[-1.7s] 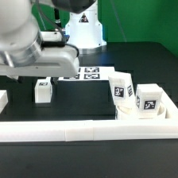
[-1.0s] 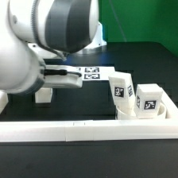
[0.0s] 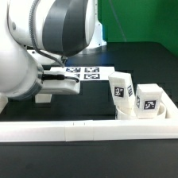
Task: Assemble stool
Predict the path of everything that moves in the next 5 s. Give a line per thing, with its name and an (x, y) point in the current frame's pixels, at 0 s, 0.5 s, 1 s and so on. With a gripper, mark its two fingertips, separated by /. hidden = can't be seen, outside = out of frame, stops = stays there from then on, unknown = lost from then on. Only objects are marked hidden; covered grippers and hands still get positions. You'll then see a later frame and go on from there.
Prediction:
white stool leg: (44, 90) (43, 90) (43, 88) (43, 83) (45, 76) (55, 72) (72, 61) (92, 53) (139, 33) (145, 43) (151, 54)
gripper: (29, 90)/(55, 91) (32, 90)/(50, 91) (34, 88)/(47, 89) (37, 71)/(51, 73) (35, 76)/(50, 78) (50, 62)/(65, 64) (60, 53)/(76, 54) (84, 39)/(101, 39) (125, 19)/(143, 18) (138, 24)/(156, 24) (144, 39)/(162, 39)

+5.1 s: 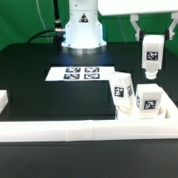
white stool leg: (153, 56) (159, 61) (162, 71) (163, 78) (160, 82) (157, 84) (158, 84) (159, 84) (158, 83) (158, 82) (161, 83)
gripper: (145, 40)/(163, 39) (153, 47)/(172, 46) (157, 59)/(176, 58) (154, 65)/(172, 64) (152, 66)/(171, 66) (150, 68)/(168, 68) (149, 69)/(168, 69) (151, 69)/(169, 69) (150, 68)/(168, 68) (148, 66)/(167, 66) (154, 68)/(172, 67)

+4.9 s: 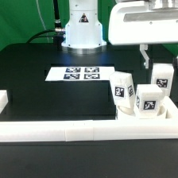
white stool leg: (162, 83) (159, 83) (158, 83) (159, 84) (160, 84) (163, 84) (161, 78) (159, 80) (156, 83) (156, 85) (154, 88)
gripper: (153, 68)/(171, 67) (152, 68)/(170, 67) (150, 68)/(168, 67) (150, 68)/(169, 68) (151, 68)/(169, 68) (154, 69)/(172, 68) (152, 62)/(171, 61) (151, 64)/(169, 63) (148, 67)/(165, 66) (148, 69)/(166, 69) (146, 73)/(164, 73)

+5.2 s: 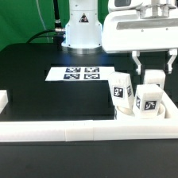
white stool leg: (154, 89) (154, 89) (154, 89) (154, 89) (154, 89) (154, 89) (156, 89) (161, 90) (161, 90) (157, 89) (157, 89)
white stool leg: (148, 103) (148, 103) (148, 103) (148, 103) (148, 103) (148, 103) (148, 103) (146, 103) (145, 103) stops
gripper: (146, 74)/(163, 73) (141, 74)/(168, 73) (137, 69)/(171, 67) (136, 70)/(170, 69) (131, 70)/(164, 70) (137, 72)/(170, 72) (144, 71)/(171, 71) (156, 69)/(159, 69) (157, 69)/(157, 69) (147, 69)/(167, 70) (143, 77)/(176, 79)

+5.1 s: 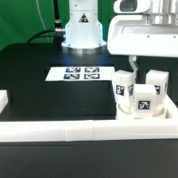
white stool leg: (157, 89) (157, 89) (155, 89) (154, 89) (154, 88) (154, 87) (152, 87) (146, 86) (131, 86) (130, 86) (130, 86)
white stool leg: (124, 90) (124, 90) (125, 90) (127, 89) (128, 88) (128, 88) (127, 87) (121, 86) (110, 84) stops
white stool leg: (144, 103) (144, 103) (143, 103) (139, 102) (137, 102) (135, 101) (131, 100) (122, 98) (102, 95) stops
round white stool seat: (141, 113) (141, 113) (141, 113) (141, 113) (141, 112) (141, 112) (138, 111) (131, 110) (115, 108) stops
gripper: (142, 78)/(176, 80) (148, 79)/(169, 80) (149, 79)/(166, 80) (151, 77)/(163, 80) (153, 77)/(160, 80) (155, 77)/(155, 79) (161, 77)/(153, 78) (154, 76)/(141, 76) (139, 76)/(124, 75) (140, 63)/(113, 55) (138, 50)/(115, 39)

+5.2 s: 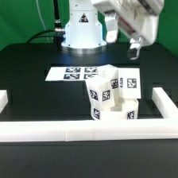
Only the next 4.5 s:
gripper: (130, 57)/(115, 44) (120, 62)/(123, 50) (109, 65)/(126, 58) (97, 70)/(123, 66) (95, 69)/(127, 68) (92, 65)/(127, 66) (96, 67)/(131, 68) (109, 68)/(143, 64) (110, 72)/(143, 70) (109, 73)/(141, 72)

